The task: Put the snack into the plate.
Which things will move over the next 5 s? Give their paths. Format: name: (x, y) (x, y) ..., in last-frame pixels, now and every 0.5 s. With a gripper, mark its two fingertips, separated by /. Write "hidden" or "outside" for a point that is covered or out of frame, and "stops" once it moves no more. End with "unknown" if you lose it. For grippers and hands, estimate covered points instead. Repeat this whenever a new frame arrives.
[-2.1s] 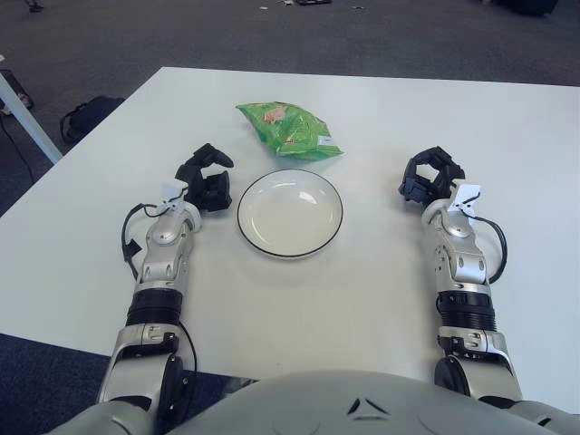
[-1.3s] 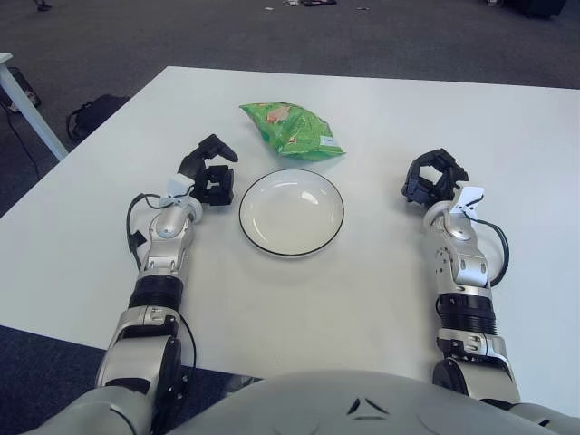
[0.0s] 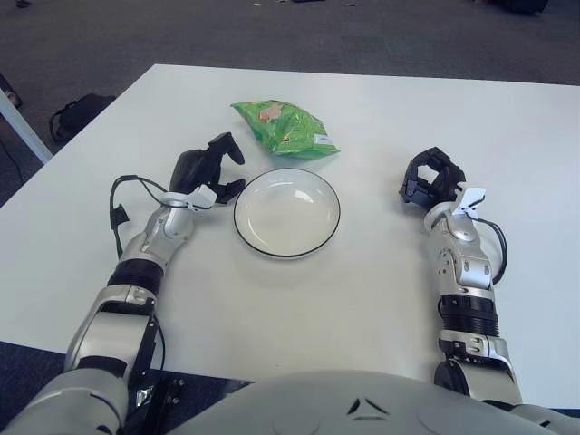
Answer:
left gripper: (245, 181)/(243, 163) (252, 166)/(250, 146) (257, 152)/(255, 130) (261, 148)/(264, 116) (259, 151)/(274, 103) (255, 154)/(284, 91) (267, 161)/(300, 100) (275, 164)/(312, 107) (279, 161)/(316, 110) (279, 158)/(306, 117) (276, 156)/(297, 125)

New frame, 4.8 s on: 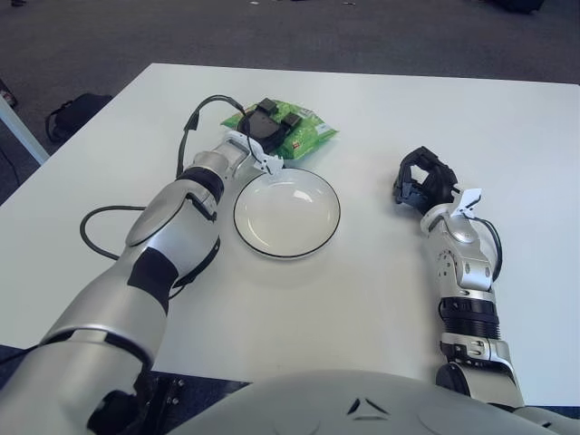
green snack bag: (281, 130) (276, 133) (269, 134) (261, 134) (251, 132) (247, 116) (236, 141) (234, 150) stops
left gripper: (277, 157)/(299, 124) (273, 155)/(294, 125) (269, 153)/(287, 125) (261, 150)/(279, 124) (245, 141)/(259, 117) (232, 122)/(241, 92) (229, 106)/(238, 78) (227, 108)/(237, 83) (225, 125)/(239, 95) (225, 143)/(242, 104) (219, 160)/(247, 103)

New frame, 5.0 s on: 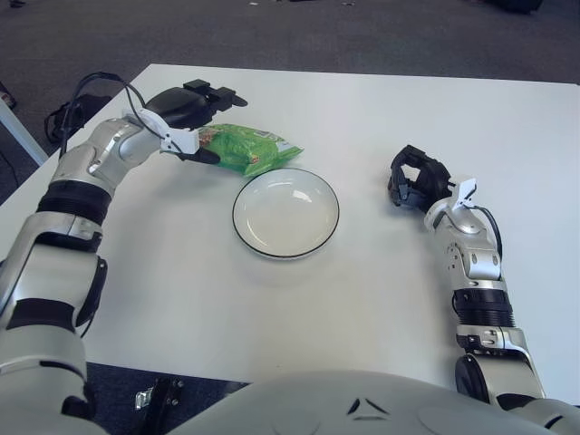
green snack bag: (235, 150) (235, 150) (239, 150) (259, 145) (268, 146) (268, 144) (262, 140) (259, 116) (263, 113) (274, 145) (280, 166)
left gripper: (219, 160)/(247, 103) (220, 166)/(252, 100) (232, 171)/(259, 107) (255, 178)/(277, 119) (267, 171)/(282, 127) (269, 161)/(278, 127) (262, 154)/(271, 122) (251, 129)/(267, 95) (247, 125)/(270, 87) (254, 158)/(282, 119) (260, 179)/(293, 146)
right gripper: (393, 177)/(394, 164) (393, 177)/(394, 164) (394, 178)/(394, 164) (391, 179)/(390, 168) (388, 180)/(387, 171) stops

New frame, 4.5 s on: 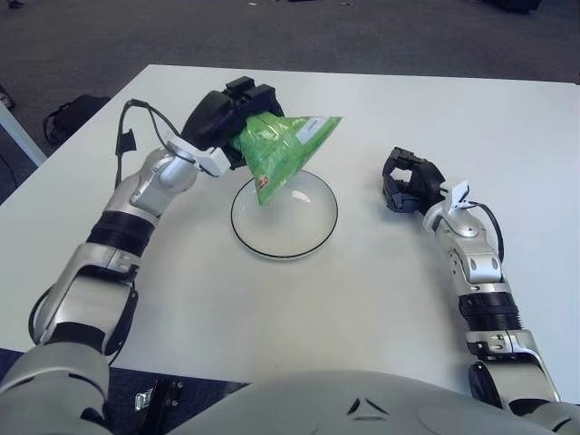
green snack bag: (274, 145) (280, 166) (287, 188) (294, 209) (295, 211) (295, 213) (288, 215) stops
left gripper: (254, 158)/(282, 119) (260, 179)/(293, 146) (266, 199)/(304, 172) (272, 220)/(314, 199) (267, 238)/(323, 195) (269, 253)/(325, 198) (262, 251)/(322, 195) (246, 230)/(319, 175) (239, 219)/(314, 159) (234, 201)/(299, 144) (233, 172)/(269, 129)

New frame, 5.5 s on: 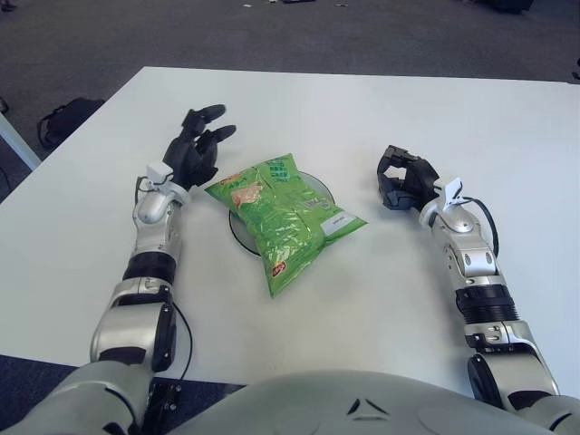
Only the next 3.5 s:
left gripper: (217, 169)/(236, 129) (225, 157)/(209, 130) (217, 172)/(207, 139) (213, 152)/(218, 149) (217, 158)/(225, 153) (217, 163)/(226, 158) (216, 165)/(223, 159) (214, 167)/(221, 161)
right gripper: (381, 178)/(379, 170) (382, 179)/(381, 171) (382, 178)/(381, 170) (383, 179)/(382, 172) (386, 179)/(384, 172) (399, 177)/(401, 167) (403, 173)/(406, 163) (407, 169)/(412, 160)

